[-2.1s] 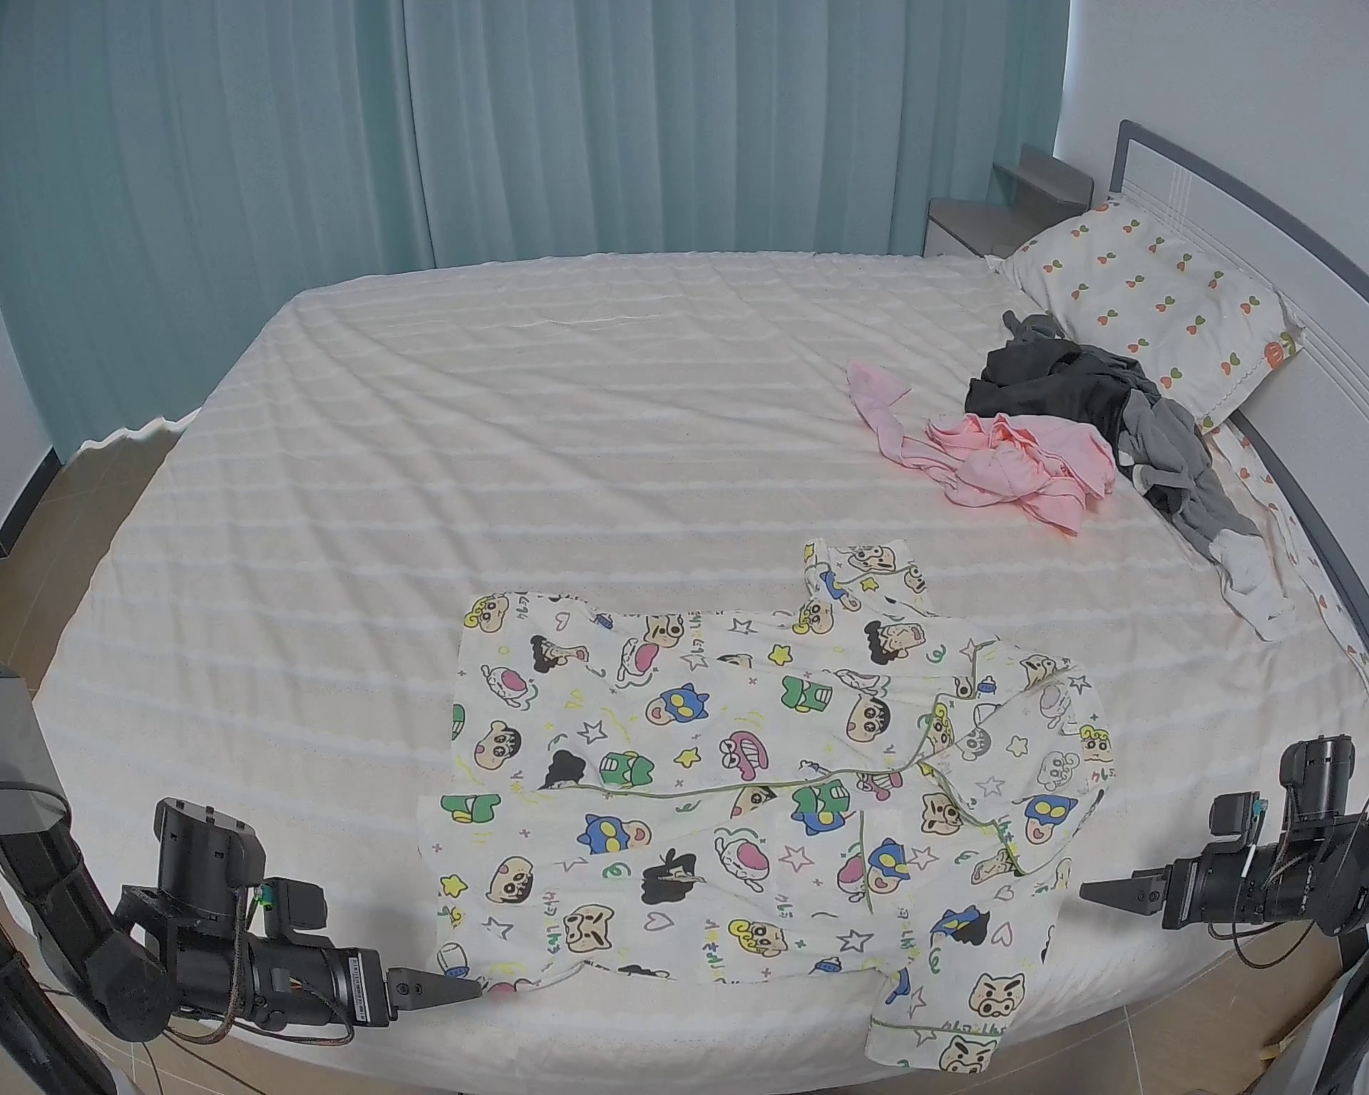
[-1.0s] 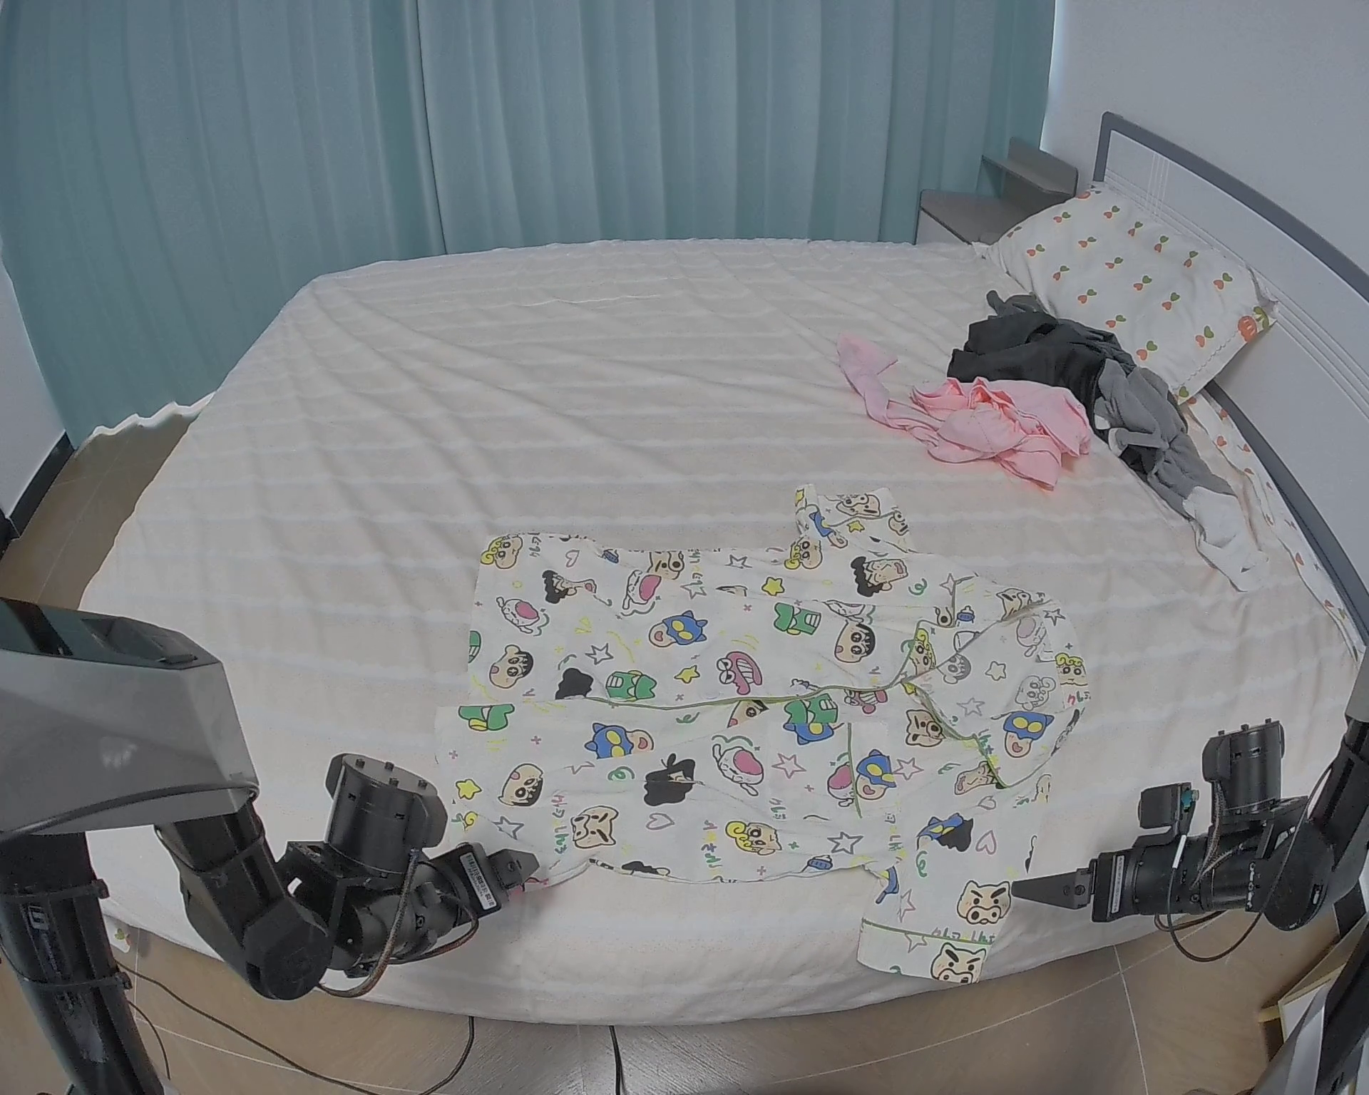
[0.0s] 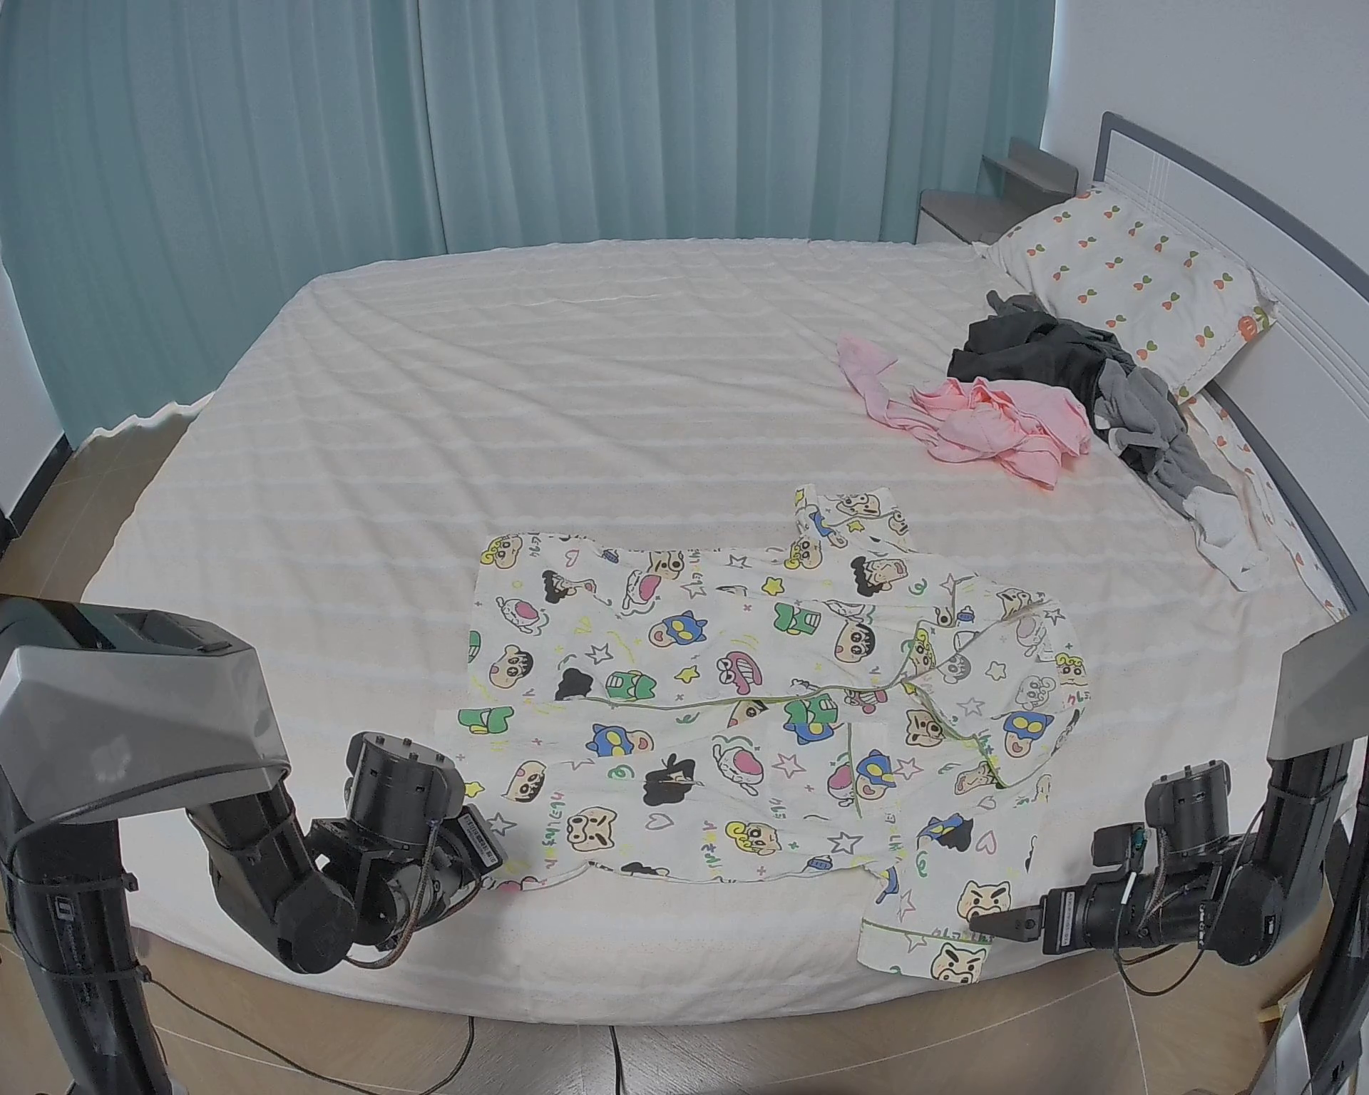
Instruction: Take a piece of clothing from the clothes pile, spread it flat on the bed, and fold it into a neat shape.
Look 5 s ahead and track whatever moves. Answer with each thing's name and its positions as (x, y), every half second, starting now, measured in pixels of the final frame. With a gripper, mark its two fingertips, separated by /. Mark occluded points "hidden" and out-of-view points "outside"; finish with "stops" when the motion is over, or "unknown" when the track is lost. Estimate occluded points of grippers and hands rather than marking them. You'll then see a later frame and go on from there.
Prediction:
white cartoon-print pajama shirt: (766, 719) (766, 716) (765, 716) (763, 720) (760, 729) (757, 745) (753, 763) (751, 776) (752, 766) (750, 720) (749, 708)
robot's left gripper: (467, 844)/(471, 842) (433, 827)/(437, 825) (433, 830)/(436, 828) (430, 842)/(434, 840) (418, 875)/(422, 874) (414, 927)/(419, 927) (412, 957)/(416, 957) (405, 986)/(410, 986) (438, 901)/(442, 901) (436, 737)/(441, 735) (457, 696)/(461, 694)
robot's right gripper: (974, 921)/(1042, 912) (922, 929)/(1003, 924) (899, 925)/(984, 922) (951, 930)/(957, 930) (976, 954)/(981, 954) (985, 980)/(989, 980) (994, 1004)/(999, 1003) (1007, 1030)/(1012, 1029) (1020, 932)/(1024, 932) (1033, 772)/(1037, 773) (1011, 716)/(1015, 718)

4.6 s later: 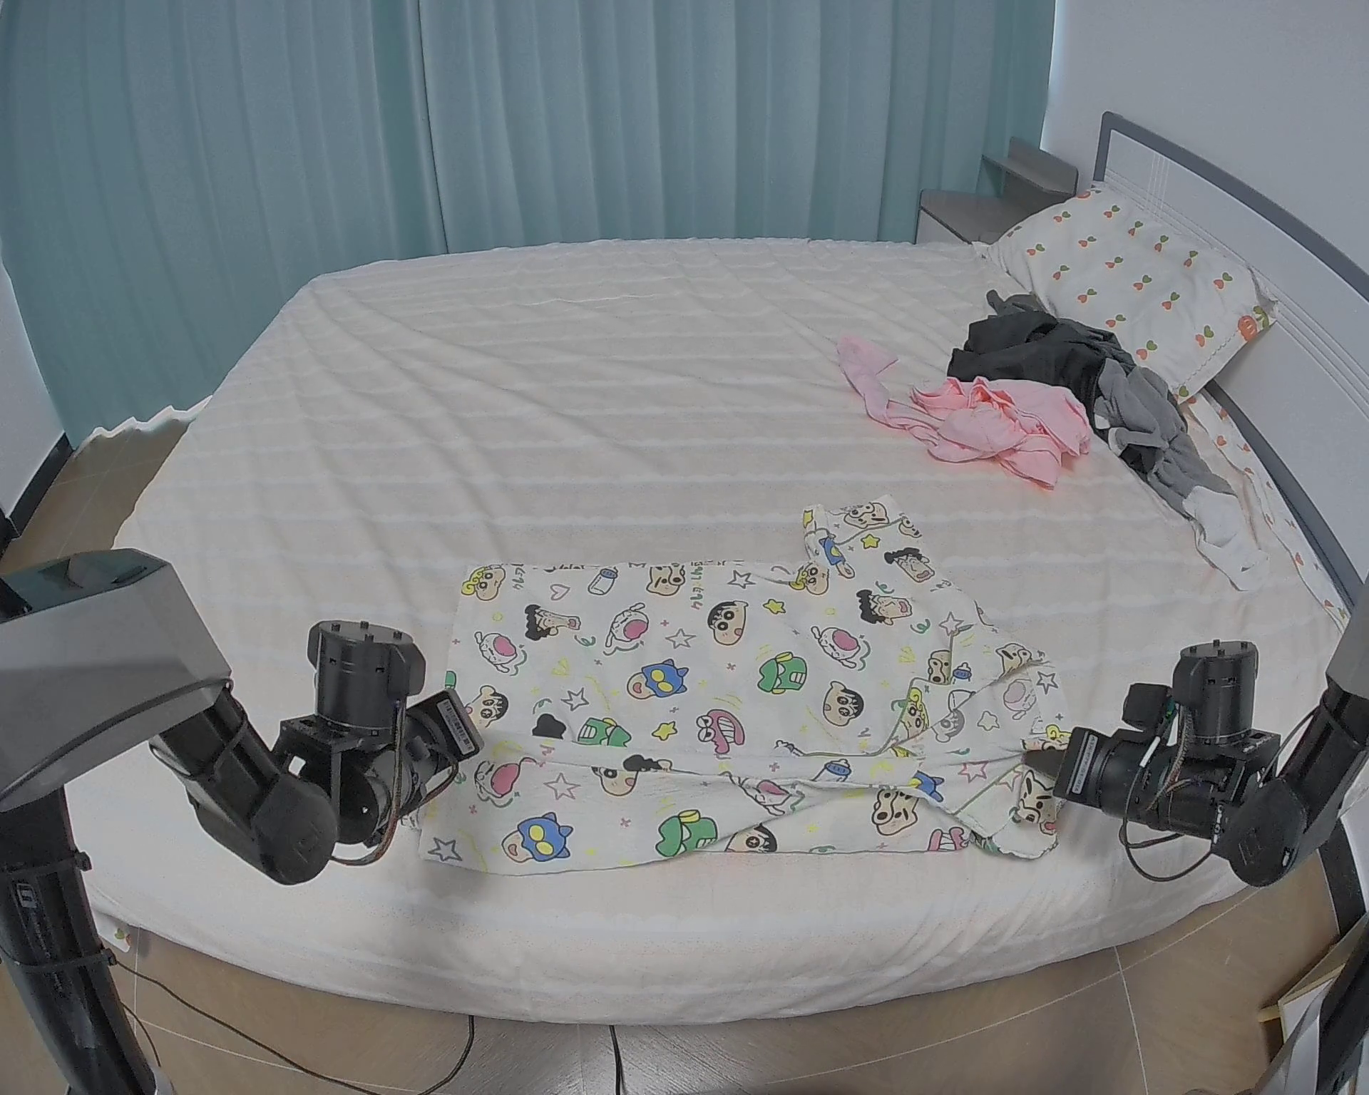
robot's left gripper: (439, 721)/(443, 719) (459, 697)/(464, 694) (390, 696)/(459, 636) (380, 797)/(427, 711) (392, 883)/(423, 786) (393, 901)/(425, 808) stops
robot's right gripper: (1028, 757)/(1032, 758) (1004, 711)/(1012, 715) (1006, 683)/(1061, 722) (1006, 678)/(1050, 743) (950, 745)/(1004, 806) (943, 728)/(996, 789) (934, 731)/(989, 792) (961, 731)/(1014, 792) (946, 721)/(999, 781) (975, 765)/(979, 770) (974, 729)/(977, 732)

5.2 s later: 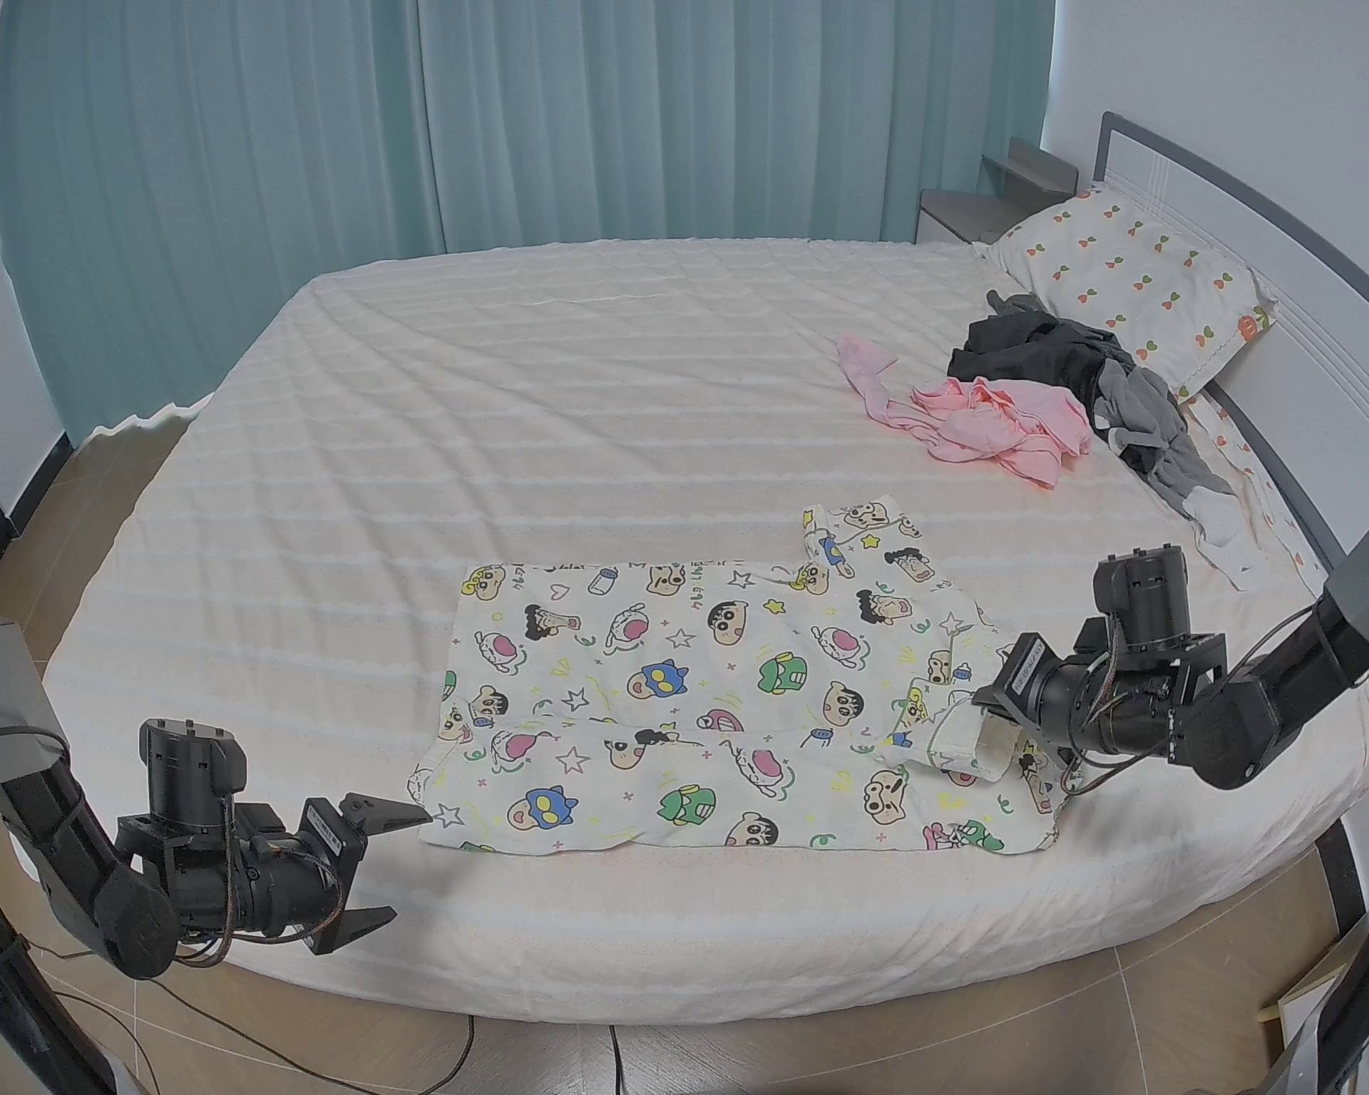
robot's right gripper: (976, 698)/(979, 701) (987, 678)/(991, 681) (992, 775)/(996, 778) (970, 815)/(994, 831) (880, 766)/(966, 817) (775, 759)/(866, 803) (767, 751)/(858, 792) (737, 738)/(830, 777) (749, 677)/(840, 716) (748, 698)/(837, 747) (891, 711)/(965, 770)

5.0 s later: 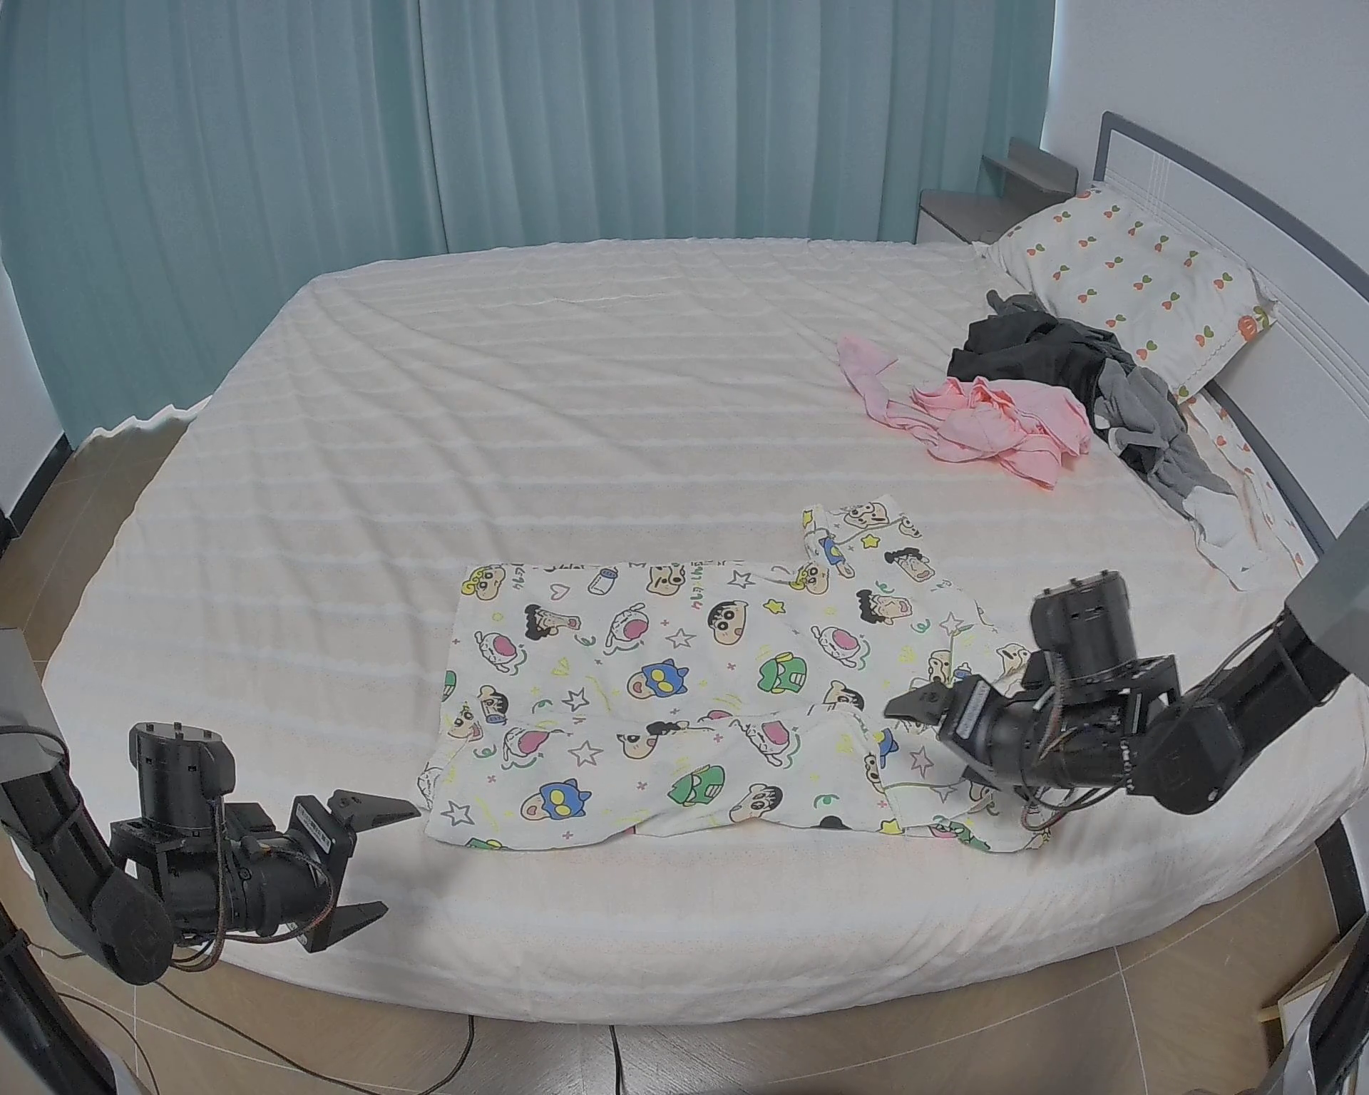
robot's right gripper: (891, 711)/(965, 770) (1010, 696)/(1063, 762) (1003, 724)/(1032, 759) (1024, 760)/(1027, 762) (992, 737)/(1046, 800) (1005, 767)/(1008, 770) (1014, 798)/(1017, 801) (993, 773)/(1043, 830) (997, 652)/(1045, 719) (924, 740)/(983, 793) (945, 758)/(999, 810)

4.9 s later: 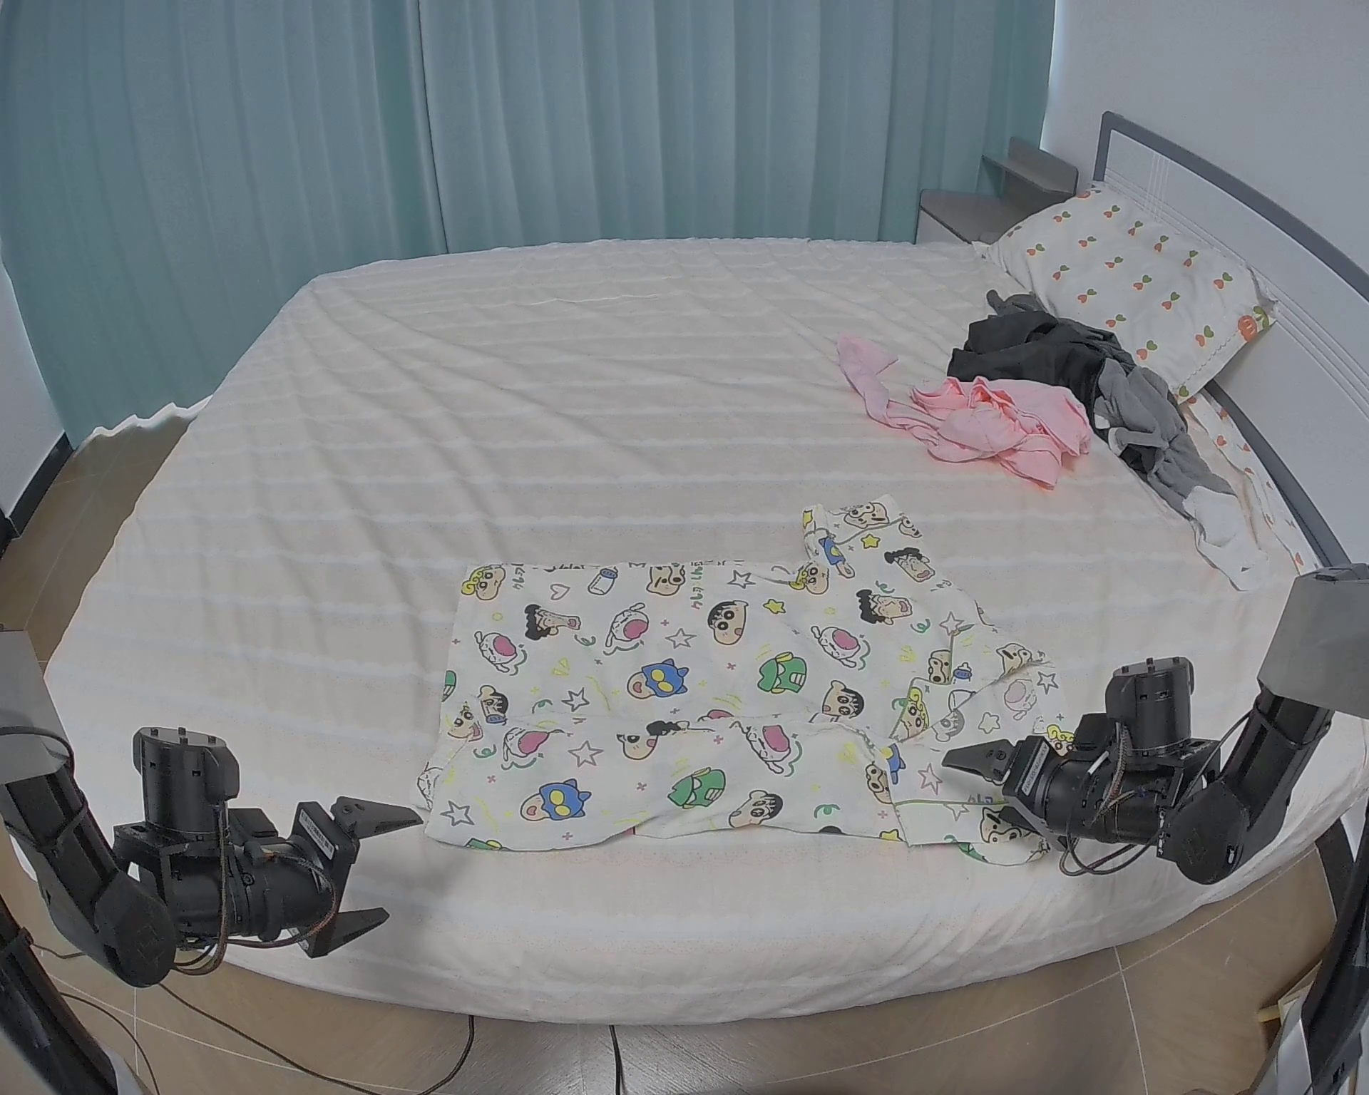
white cartoon-print pajama shirt: (751, 701) (751, 701) (752, 718) (757, 769) (759, 798) stops
robot's left gripper: (386, 912)/(417, 820) (382, 888)/(406, 790) (380, 879)/(402, 780) (382, 883)/(410, 790) (385, 898)/(449, 860) (399, 834)/(479, 844) (432, 848)/(509, 856) (441, 862)/(517, 868) (478, 875)/(489, 875) (459, 885)/(462, 885) (436, 888)/(439, 888)
robot's right gripper: (947, 761)/(1001, 814) (955, 724)/(998, 784) (978, 697)/(1017, 759) (984, 689)/(1022, 751) (986, 691)/(1024, 751) (979, 708)/(1020, 763) (968, 729)/(1011, 781) (967, 730)/(1011, 782) (967, 731)/(1010, 783) (965, 733)/(1010, 784) (960, 742)/(1006, 792)

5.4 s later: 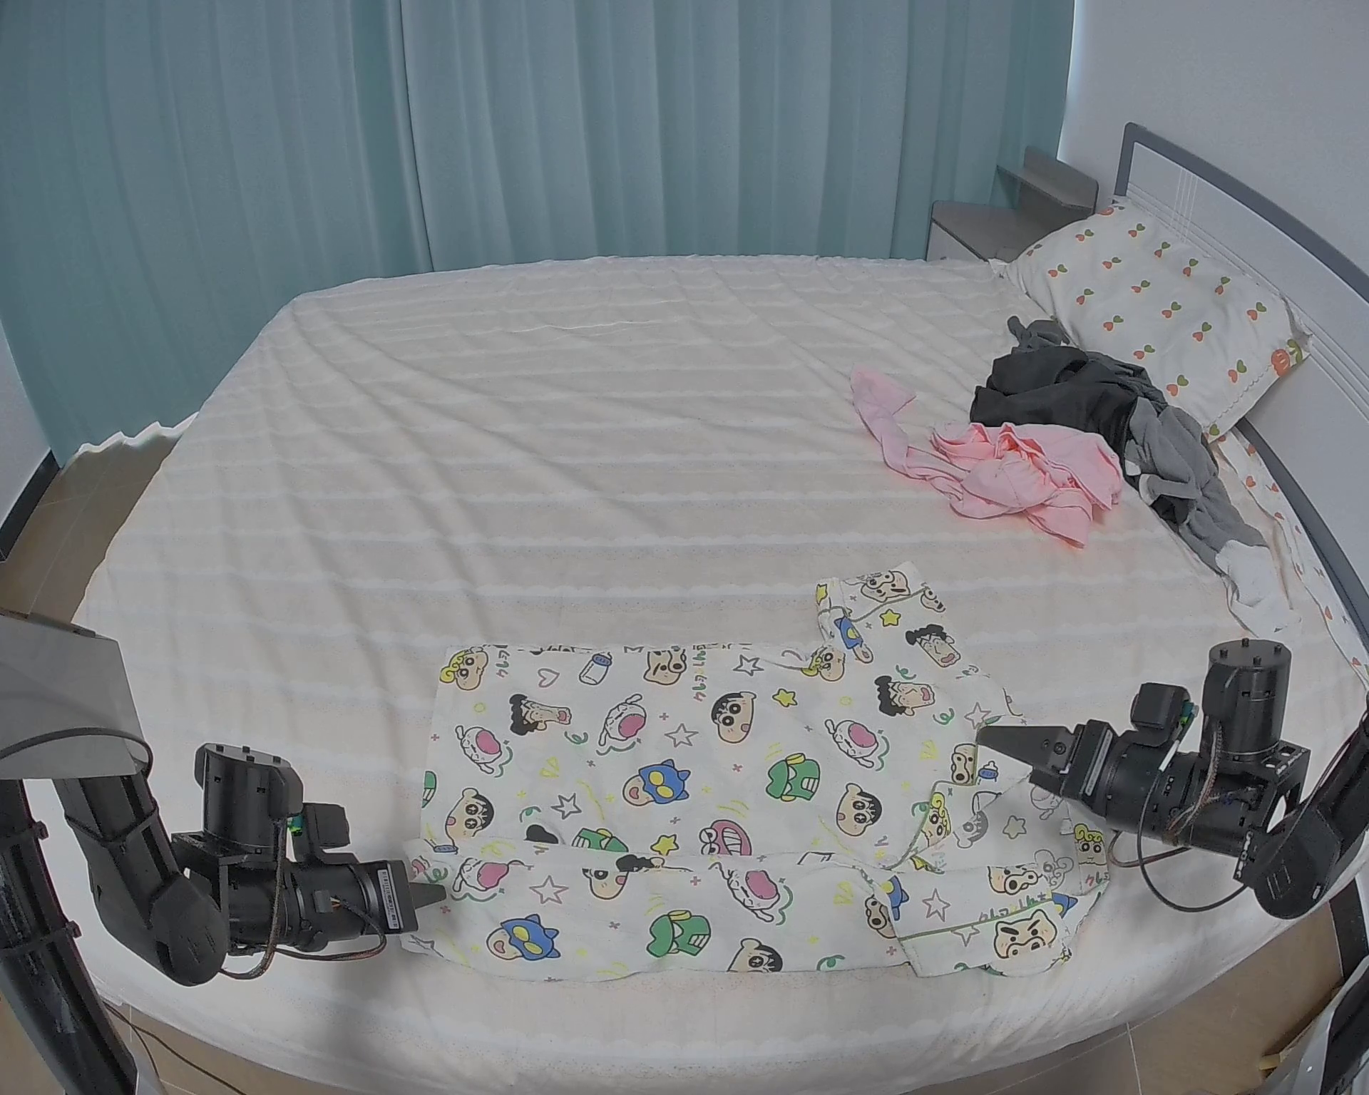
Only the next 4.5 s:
robot's left gripper: (439, 891)/(443, 891) (441, 892)/(444, 892) (442, 892)/(445, 891) (442, 892)/(445, 892) (440, 891)/(444, 891) (437, 892)/(440, 891) (440, 901)/(452, 899) (414, 889)/(489, 866) (431, 888)/(505, 861) (441, 921)/(515, 891)
robot's right gripper: (983, 736)/(1034, 777) (1010, 808)/(1071, 824) (993, 862)/(1050, 867) (988, 879)/(1036, 875) (1014, 874)/(1017, 873) (1036, 810)/(1038, 810) (1029, 820)/(1037, 820) (1007, 828)/(1055, 825) stops

